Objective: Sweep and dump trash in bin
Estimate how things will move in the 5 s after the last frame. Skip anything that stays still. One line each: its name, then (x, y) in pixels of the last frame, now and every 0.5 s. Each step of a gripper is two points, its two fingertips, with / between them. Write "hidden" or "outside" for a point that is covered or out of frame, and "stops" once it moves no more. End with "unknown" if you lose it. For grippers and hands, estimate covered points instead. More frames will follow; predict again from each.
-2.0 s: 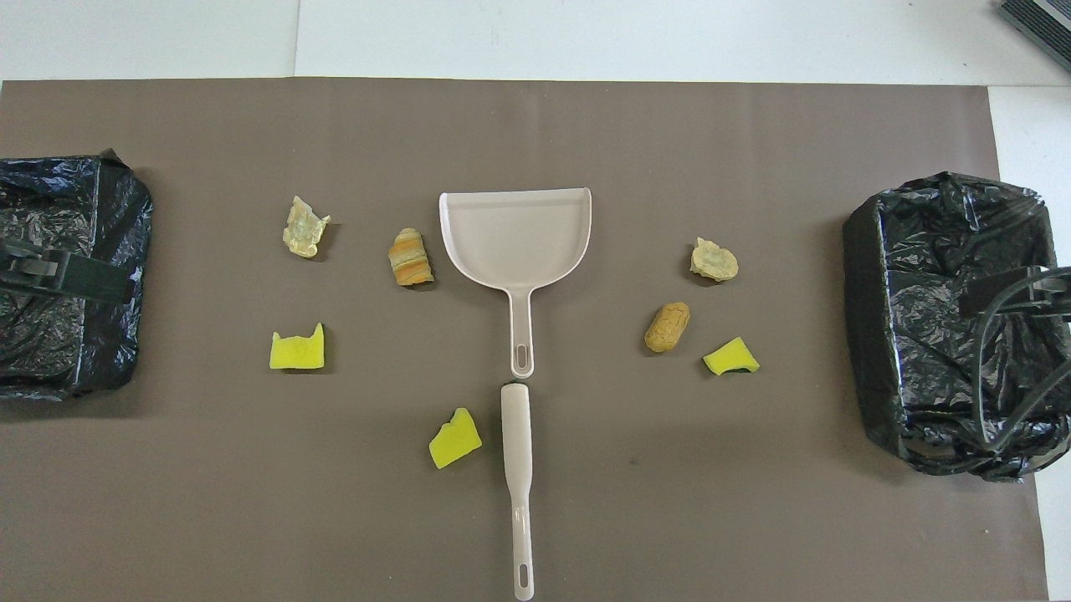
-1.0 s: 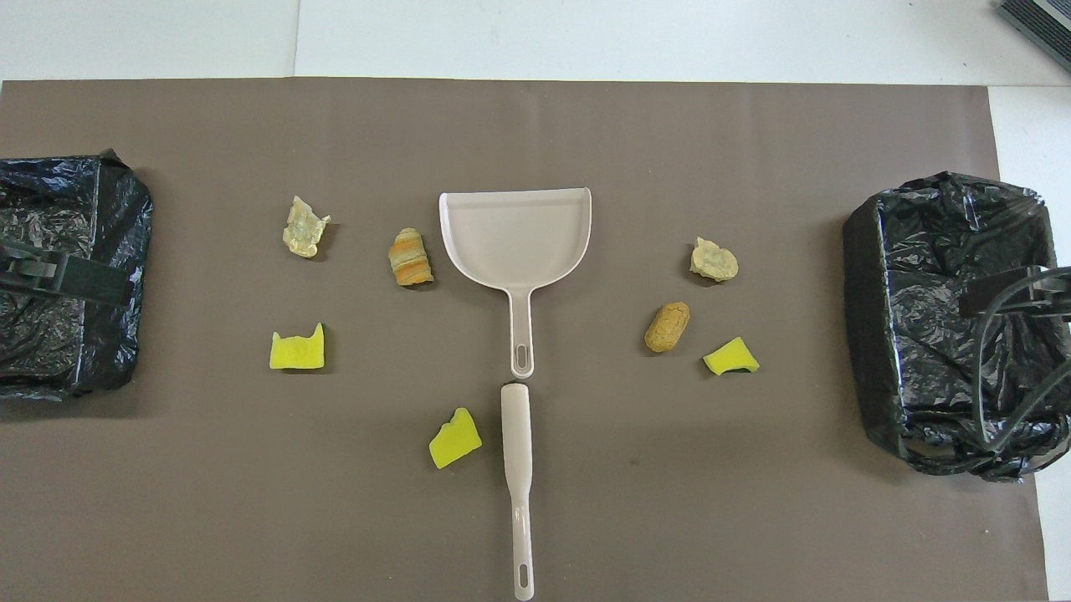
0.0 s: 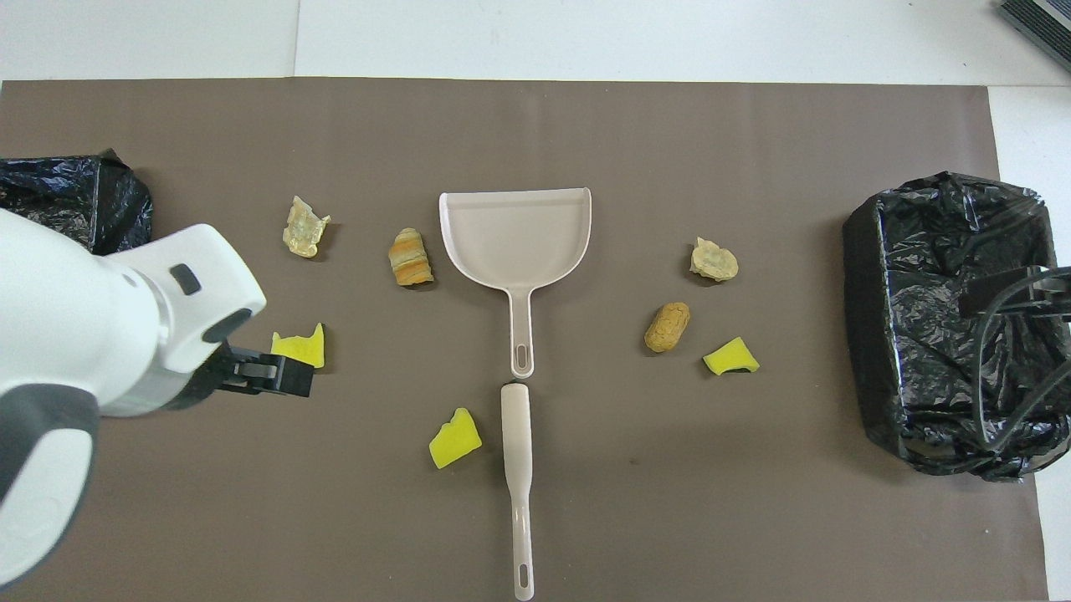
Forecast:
beige hand brush: (519, 485) (519, 485) (519, 485) (519, 485) (509, 478) (456, 443) (388, 405) (340, 352) (346, 276) (334, 223) (330, 214)
yellow sponge piece: (455, 438) (455, 438) (455, 438) (455, 438) (449, 436) (418, 423) (385, 419) (376, 421) stops
robot's left gripper: (278, 373)/(184, 362) (420, 438)/(338, 434) (506, 490)/(433, 487) (559, 529)/(493, 529) (527, 526)/(497, 527) (471, 487)/(453, 488) (391, 438)/(373, 439) (343, 394)/(324, 396) (360, 315)/(342, 319) (352, 263)/(336, 269) (335, 239)/(319, 245)
robot's right gripper: (1067, 306)/(970, 303) (1067, 306)/(970, 303) (1067, 306)/(970, 303) (1067, 306)/(970, 303) (1067, 306)/(970, 303) (1067, 306)/(970, 303) (1069, 309)/(974, 305) (1003, 292)/(911, 303) (740, 287)/(663, 286) (652, 307)/(582, 301) (577, 326)/(512, 319)

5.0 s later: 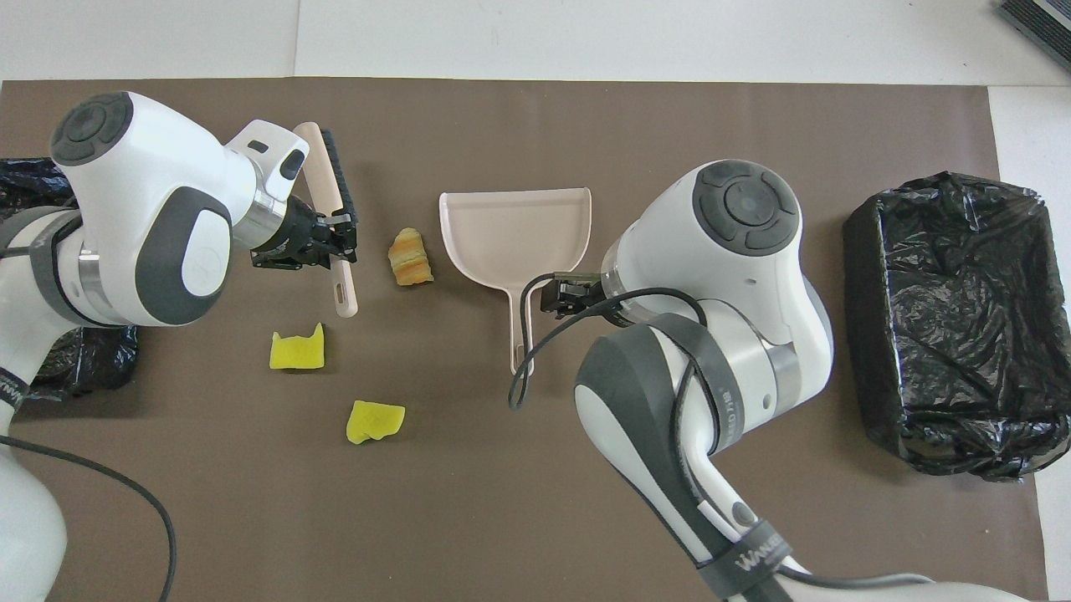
beige dustpan: (515, 258) (515, 258) (516, 257) (553, 245) (570, 276) (562, 333) (557, 363) (554, 372) stops
beige hand brush: (330, 214) (311, 197) (265, 188) (237, 207) (258, 269) (270, 339) (253, 381) (244, 407) (274, 434) (338, 442) (442, 415)
ragged bread piece: hidden (305, 229) (305, 229) (305, 229) (314, 273) (329, 344) (333, 366) (331, 365) (339, 364) (365, 360) (451, 331)
yellow sponge piece: (298, 350) (298, 350) (298, 350) (298, 350) (300, 367) (303, 394) (305, 404) (305, 403) (323, 408) (378, 418) (473, 383)
yellow sponge piece: (375, 421) (375, 421) (375, 421) (375, 421) (375, 421) (375, 421) (375, 421) (375, 421) (387, 426) (422, 435) (472, 418)
robot's left gripper: (334, 238)/(318, 245) (301, 235)/(283, 237) (239, 230)/(221, 225) (214, 248)/(198, 240) (231, 291)/(218, 280) (238, 380)/(227, 368) (234, 409)/(218, 400) (225, 460)/(205, 458) (283, 472)/(264, 474) (387, 474)/(369, 479) (481, 443)/(465, 448)
robot's right gripper: (575, 326)/(510, 320) (555, 332)/(493, 328) (536, 330)/(513, 328) (580, 315)/(557, 316) (664, 338)/(644, 351) (665, 361)/(658, 383) (657, 358)/(654, 381) (650, 367)/(648, 389) stops

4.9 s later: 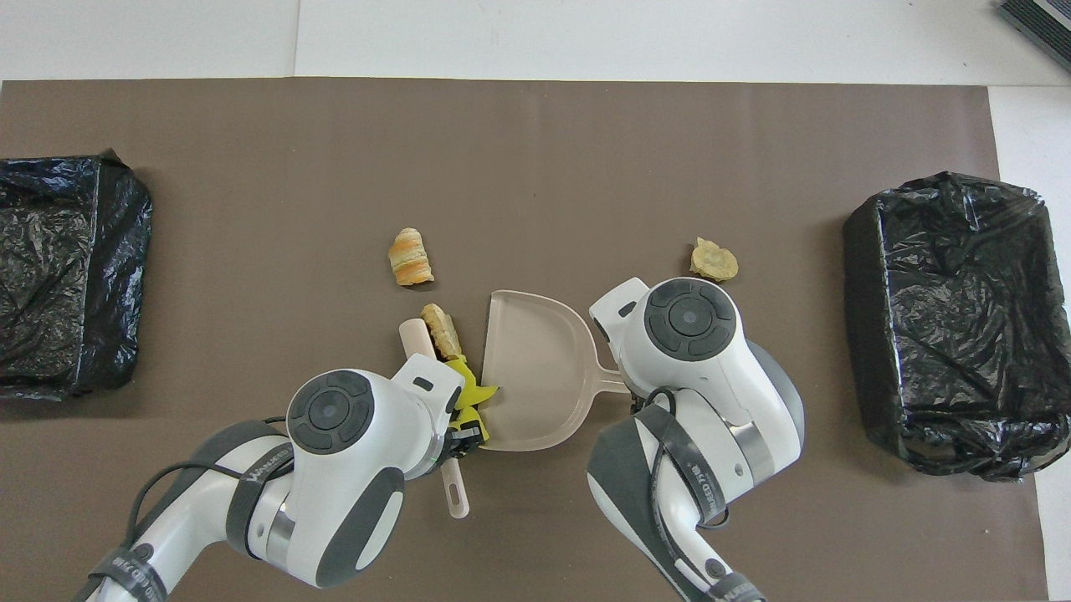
beige dustpan: (549, 373) (549, 373) (551, 371) (556, 361) (554, 360) (552, 360) (551, 360) (551, 360) (552, 358) (579, 328) (652, 274)
beige hand brush: (435, 415) (498, 419) (471, 371) (359, 285) (368, 303) (401, 342) (456, 390) (465, 409) (439, 416) (433, 458) (478, 528)
ragged bread piece: (442, 331) (520, 326) (517, 326) (529, 318) (529, 316) (530, 316) (551, 327) (561, 333) (561, 333) (591, 303) (664, 251)
striped croissant piece: (410, 258) (410, 258) (410, 258) (410, 258) (430, 275) (463, 304) (514, 350) (526, 362) (519, 357) (547, 327) (620, 271)
yellow sponge piece: (465, 385) (530, 375) (524, 378) (525, 369) (522, 368) (518, 368) (549, 382) (562, 389) (560, 387) (591, 358) (668, 306)
yellow sponge piece: (465, 418) (519, 421) (517, 421) (512, 410) (506, 407) (501, 405) (516, 408) (515, 403) (508, 397) (534, 367) (605, 314)
robot's left gripper: (473, 443)/(456, 448) (516, 458)/(498, 461) (487, 404)/(469, 408) (363, 331)/(345, 330) (327, 318)/(311, 312) (369, 362)/(354, 354) (451, 439)/(436, 430) (457, 447)/(439, 442) (446, 452)/(427, 453) (425, 495)/(405, 497) (488, 579)/(469, 582)
robot's right gripper: (643, 371)/(640, 392) (643, 370)/(640, 392) (645, 362)/(643, 383) (647, 372)/(642, 393) (639, 388)/(630, 408) (639, 388)/(630, 408) (639, 388)/(630, 408) (639, 388)/(630, 408) (639, 388)/(630, 408) (663, 362)/(654, 382) (764, 306)/(756, 327)

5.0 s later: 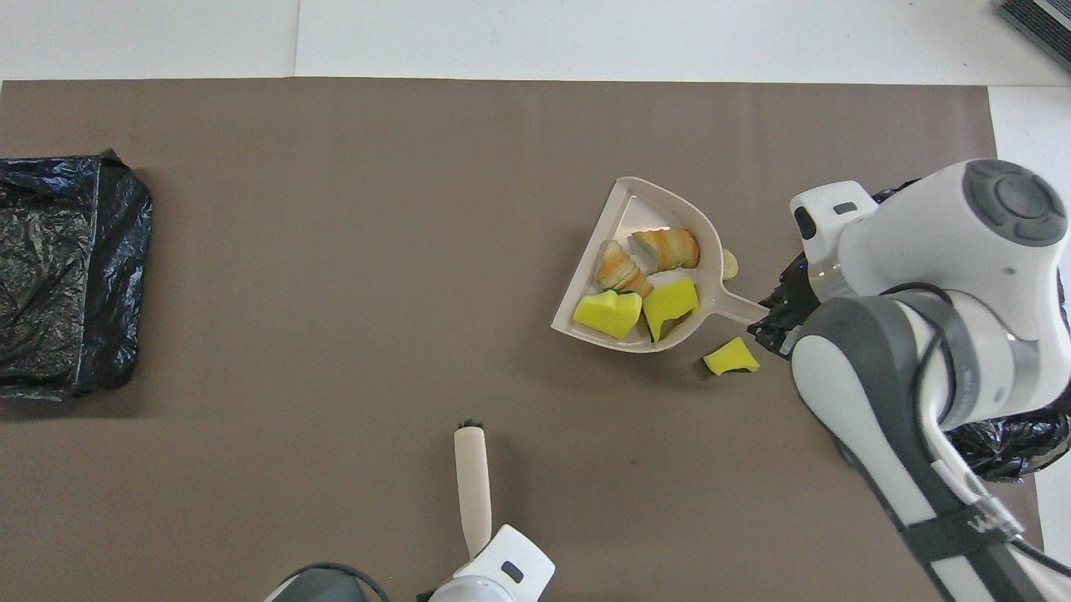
beige dustpan: (654, 273) (840, 244) (982, 261) (1039, 287) (1024, 298) (1024, 299) (1027, 289) (1021, 285) (1026, 292) (916, 270) (743, 222)
beige hand brush: (480, 530) (500, 553) stops
ragged bread piece: (666, 249) (841, 219) (980, 233) (1029, 251) (944, 263) (904, 263) (904, 266) (904, 266) (904, 266) hidden hidden
striped croissant piece: (623, 269) (798, 239) (935, 263) (993, 292) (929, 315) (904, 337) (904, 346) (904, 346) (904, 346) hidden hidden
yellow sponge piece: (671, 304) (855, 279) (1002, 296) (1052, 313) (1004, 303) (973, 300) (978, 291) (947, 295) (946, 307) hidden hidden
yellow sponge piece: (607, 313) (788, 290) (933, 317) (995, 341) (969, 349) (935, 370) (930, 378) (930, 378) (930, 378) hidden hidden
robot's left gripper: (490, 581)/(471, 584) outside (510, 600)/(490, 600) (508, 505)/(445, 511) (385, 379)/(303, 379) (201, 303)/(103, 302) (168, 313)/(67, 297) stops
robot's right gripper: (768, 304)/(760, 325) (965, 281)/(959, 304) outside outside outside outside outside outside outside outside (841, 275)/(819, 299)

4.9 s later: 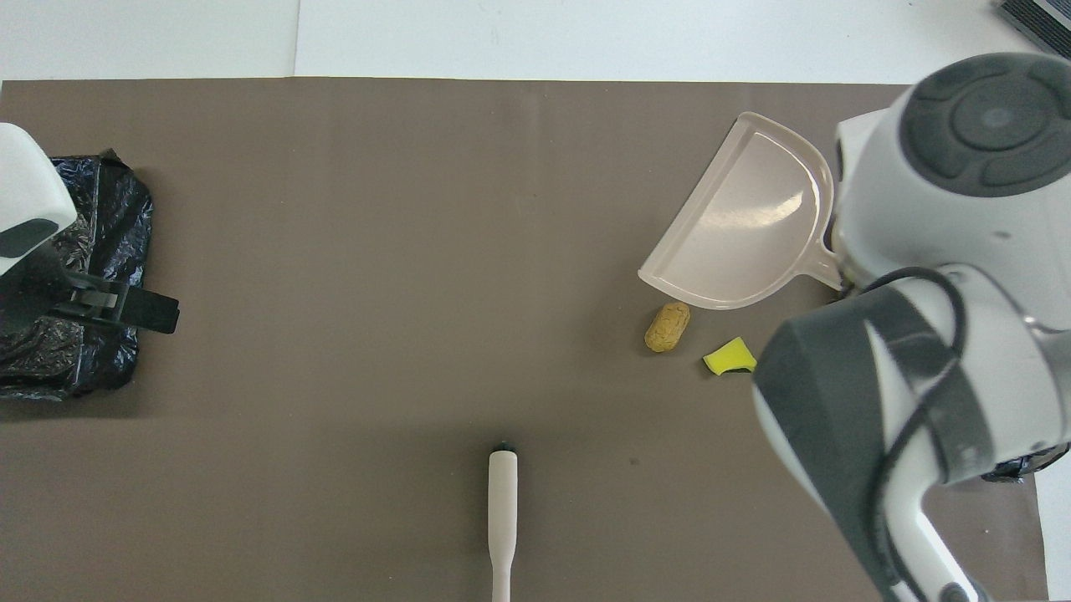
beige dustpan: (761, 224) (603, 209) (498, 234) (481, 246) (481, 251) (482, 252) (482, 252) (482, 252) (482, 252) (481, 251) (461, 235)
robot's left gripper: (165, 318)/(64, 302) (163, 318)/(62, 302) (134, 301)/(32, 287) (138, 299)/(36, 285) (175, 278)/(79, 262) (186, 264)/(92, 248) (308, 237)/(228, 223) (452, 253)/(383, 255) (511, 308)/(448, 306) (499, 311)/(457, 310) (459, 293)/(438, 290)
robot's right gripper: (873, 272)/(853, 297) (644, 284)/(620, 292) (507, 308)/(483, 308) (489, 311)/(467, 311) (492, 320)/(470, 320) (520, 323)/(457, 323) (553, 417)/(478, 420) (561, 570)/(487, 576) (544, 590)/(474, 597) (540, 600)/outside outside

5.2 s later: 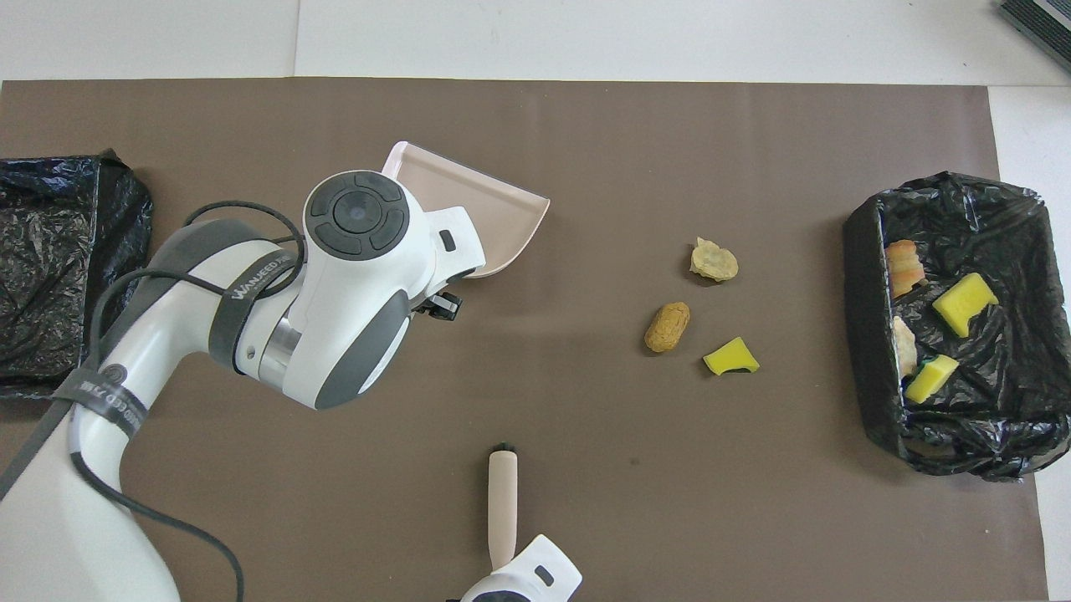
beige dustpan: (452, 227) (457, 262) (479, 293) (501, 313) (516, 318) (526, 328) (533, 340) (531, 349) (526, 349) (524, 330) (524, 319)
beige hand brush: (502, 548) (535, 539) (590, 522) (685, 454) (780, 393) (779, 390) (710, 405) (625, 415) (619, 407) (705, 353) (771, 298)
yellow sponge piece: (730, 356) (730, 356) (730, 356) (730, 356) (730, 356) (717, 354) (670, 352) (607, 355) hidden hidden hidden
oval brown nugget: (668, 326) (668, 326) (668, 326) (668, 326) (668, 326) (668, 326) (643, 323) (585, 315) (556, 307) (546, 289) (542, 274)
robot's left gripper: (427, 300)/(407, 292) (385, 322)/(371, 305) (399, 321)/(394, 300) (426, 337)/(423, 316) (438, 331)/(436, 310) (444, 340)/(443, 319) (451, 356)/(450, 335) (449, 359)/(448, 338) (439, 366)/(437, 345) (439, 371)/(432, 351) (451, 353)/(442, 335)
robot's right gripper: outside (508, 599)/(490, 599) (563, 599)/(543, 600) (705, 512)/(685, 514) (818, 419)/(799, 422) (814, 437)/(796, 439) (718, 444)/(702, 445) (625, 457)/(609, 457) (610, 460)/(593, 460) (737, 401)/(719, 405) (809, 298)/(794, 307)

